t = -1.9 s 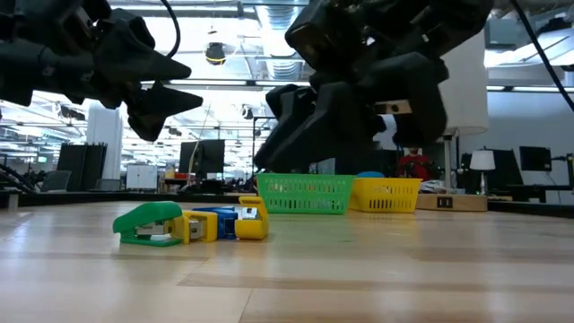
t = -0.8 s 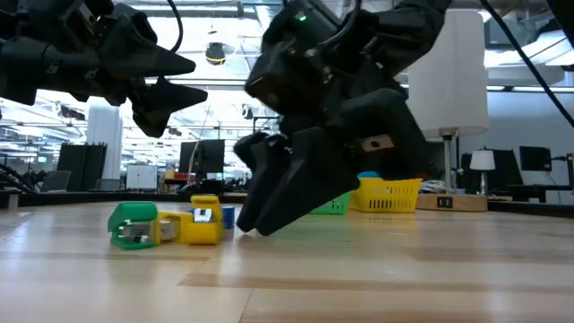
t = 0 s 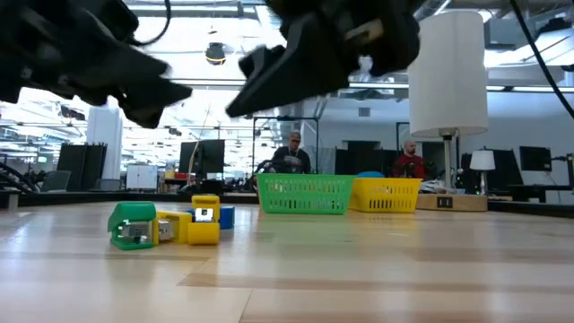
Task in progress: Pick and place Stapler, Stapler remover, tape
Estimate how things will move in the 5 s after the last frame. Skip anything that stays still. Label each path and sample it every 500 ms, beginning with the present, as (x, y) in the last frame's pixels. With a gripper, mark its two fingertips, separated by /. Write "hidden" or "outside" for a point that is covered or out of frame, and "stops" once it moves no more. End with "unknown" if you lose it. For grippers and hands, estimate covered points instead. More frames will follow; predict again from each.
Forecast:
blue mini stapler: (218, 217) (218, 217) (218, 217) (218, 217) (218, 217) (219, 218) (221, 218) (228, 219) (230, 219) stops
robot's left gripper: (193, 95)/(172, 75) (220, 133)/(213, 116) (214, 141)/(206, 124) (228, 173)/(217, 156) (225, 199)/(220, 187) (230, 205)/(226, 188) (199, 222)/(195, 204) (242, 196)/(240, 169) (232, 150)/(204, 153) (244, 201)/(207, 223) (245, 193)/(198, 221)
robot's right gripper: (245, 111)/(232, 115) (306, 108)/(288, 117) (336, 137)/(317, 141) (360, 153)/(347, 154) (375, 140)/(362, 143) (374, 138)/(361, 142) (376, 137)/(363, 141) (374, 136)/(362, 140) (378, 137)/(364, 141) stops

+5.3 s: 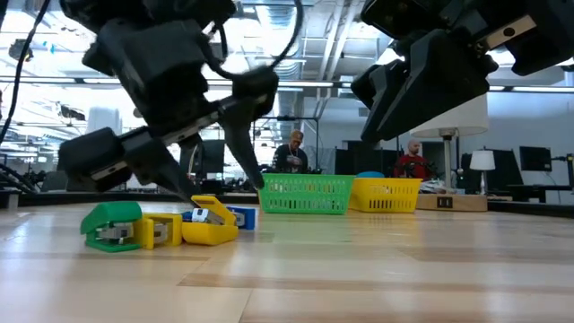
blue mini stapler: (238, 218) (241, 217) (241, 217) (241, 216) (247, 171) (277, 80) (284, 74) (282, 80) (280, 81) (279, 88) (278, 104)
robot's left gripper: (258, 190)/(214, 217) (271, 210)/(230, 232) (264, 216)/(241, 226) (260, 218)/(250, 222) (270, 186)/(261, 190) (294, 60)/(291, 60) (301, 66)/(300, 65) (298, 71)/(296, 70) (294, 69)/(293, 68) (297, 76)/(296, 75) (308, 101)/(308, 99)
robot's right gripper: (381, 136)/(367, 141) (381, 136)/(367, 141) (381, 137)/(367, 141) (381, 137)/(367, 141) (382, 137)/(368, 142) (358, 134)/(347, 137) (378, 182)/(371, 182) (390, 118)/(382, 123) (366, 126)/(360, 131) (356, 148)/(352, 149) (356, 146)/(351, 148)

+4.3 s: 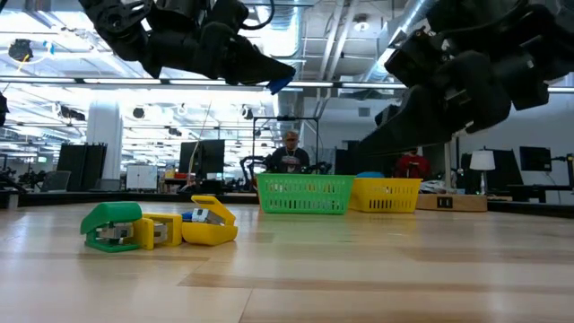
green mini stapler: (112, 226) (112, 226) (112, 226) (112, 226) (112, 226) (112, 226) (112, 226) (112, 226) (112, 226) (102, 227) (90, 228)
blue mini stapler: (279, 82) (279, 98) (278, 114) hidden hidden hidden hidden hidden hidden hidden hidden
robot's left gripper: (293, 71)/(292, 70) (308, 93)/(308, 91) (294, 100)/(293, 97) (290, 121)/(290, 118) (299, 144)/(300, 141) (297, 150)/(299, 144) (269, 94)/(263, 79) (157, 145)/(116, 134) (149, 210)/(85, 205) (97, 219)/(32, 202) (104, 221)/(33, 207)
robot's right gripper: (358, 150)/(353, 153) (356, 146)/(351, 148) (355, 147)/(351, 149) (355, 147)/(351, 149) (355, 147)/(351, 149) (357, 150)/(353, 153) (346, 117)/(341, 122) (345, 117)/(339, 122) (345, 122)/(340, 127) stops

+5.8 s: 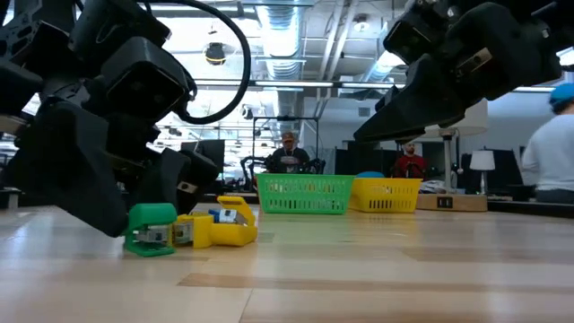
green mini stapler: (150, 229) (91, 222) hidden hidden hidden hidden hidden hidden hidden hidden hidden
yellow mini stapler: (234, 222) (258, 223) (272, 223) stops
yellow mini stapler: (187, 230) (213, 223) (217, 229) stops
blue mini stapler: (216, 223) (227, 221) stops
robot's left gripper: (168, 248)/(123, 244) (165, 245)/(152, 244) (198, 207)/(195, 207) outside outside outside outside outside outside outside outside
robot's right gripper: (363, 133)/(357, 138) (363, 135)/(357, 140) (364, 137)/(358, 143) (364, 138)/(358, 143) (348, 103)/(341, 110) (331, 55)/(323, 64) (337, 61)/(328, 70) (340, 58)/(331, 67) (340, 58)/(331, 67) (349, 60)/(339, 69) (347, 128)/(339, 128)

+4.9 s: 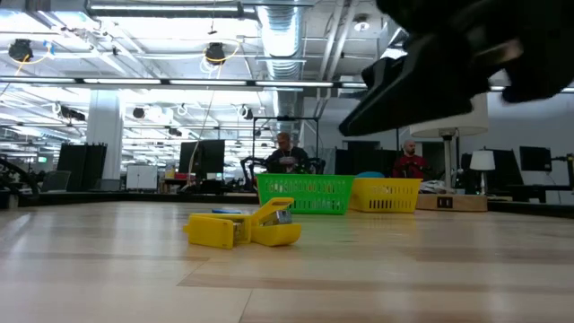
robot's right gripper: (351, 129)/(342, 130) (329, 105)/(326, 107) (343, 101)/(335, 100) (352, 96)/(343, 97) stops

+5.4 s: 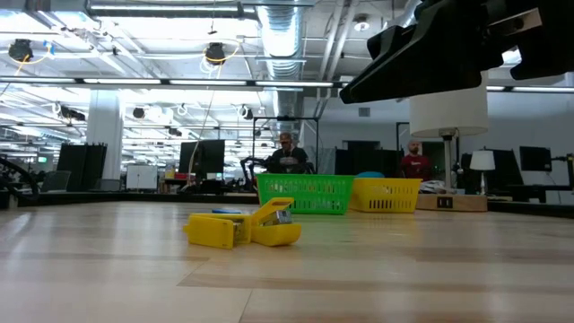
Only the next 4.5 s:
green mini stapler: hidden hidden hidden hidden (272, 66) (276, 112) (280, 148) hidden hidden hidden
robot's left gripper: outside outside outside (10, 103)/(7, 85) (258, 70)/(261, 66) (280, 118)/(282, 115) (286, 157)/(288, 151) (285, 143)/(290, 130) (251, 27)/outside outside
robot's right gripper: (353, 98)/(344, 99) (353, 98)/(344, 99) (353, 98)/(344, 100) (353, 98)/(344, 100) (360, 117)/(349, 113) (348, 173)/(347, 170) (348, 177)/(348, 175) (349, 173)/(348, 171) (300, 147)/(302, 152) (272, 170)/(292, 178)

